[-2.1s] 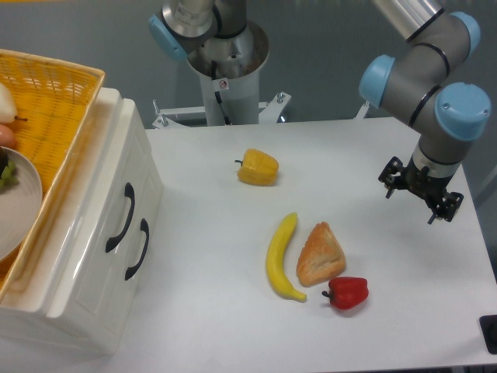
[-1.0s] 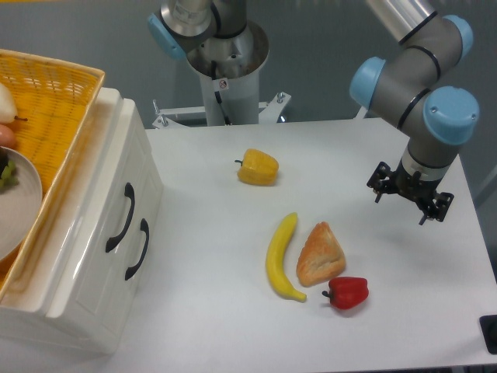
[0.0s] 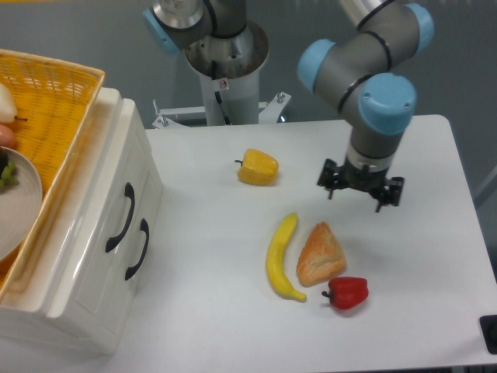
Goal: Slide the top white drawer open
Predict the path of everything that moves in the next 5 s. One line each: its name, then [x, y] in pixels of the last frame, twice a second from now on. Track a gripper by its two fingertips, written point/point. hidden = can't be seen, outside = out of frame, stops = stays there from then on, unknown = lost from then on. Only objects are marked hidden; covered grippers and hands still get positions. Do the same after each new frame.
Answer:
gripper: [372, 207]/[329, 196] [306, 211]/[261, 203] [246, 221]/[201, 212] [220, 224]/[176, 212] [198, 227]/[154, 212] [178, 227]/[134, 211] [171, 228]/[127, 211] [169, 228]/[127, 212] [166, 228]/[126, 213] [161, 227]/[130, 216] [157, 226]/[131, 217]

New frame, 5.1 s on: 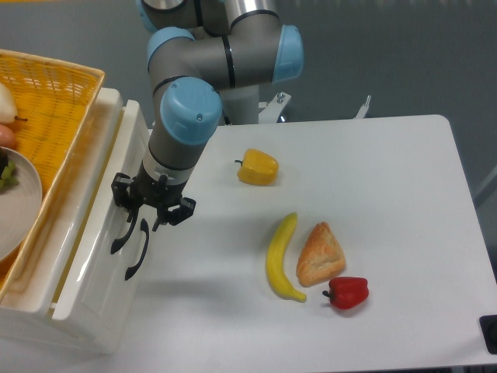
top white drawer: [42, 214] [46, 214] [47, 215] [50, 215] [55, 216] [64, 217] [82, 218] [99, 219] [119, 221] [134, 221] [143, 222]
gripper: [156, 226]/[131, 217] [151, 224]/[136, 219] [149, 224]/[137, 220] [148, 223]/[140, 221] [151, 224]/[144, 222] [162, 226]/[155, 224] [178, 228]/[172, 226] [194, 229]/[188, 227] [215, 229]/[208, 228] [228, 229]/[221, 228] [235, 229]/[229, 228]

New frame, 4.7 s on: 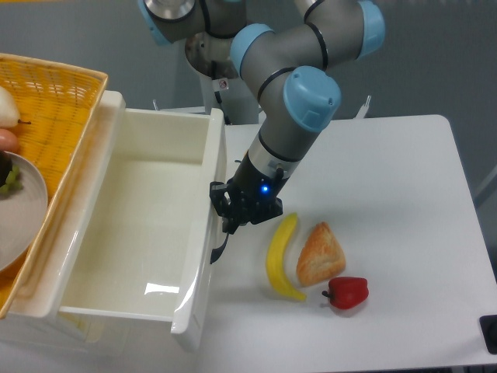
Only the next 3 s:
gripper: [232, 229]/[226, 228] [240, 229]/[233, 228] [249, 231]/[226, 225] [260, 230]/[233, 224] [324, 219]/[277, 210] [371, 206]/[324, 196] [412, 209]/[370, 190]

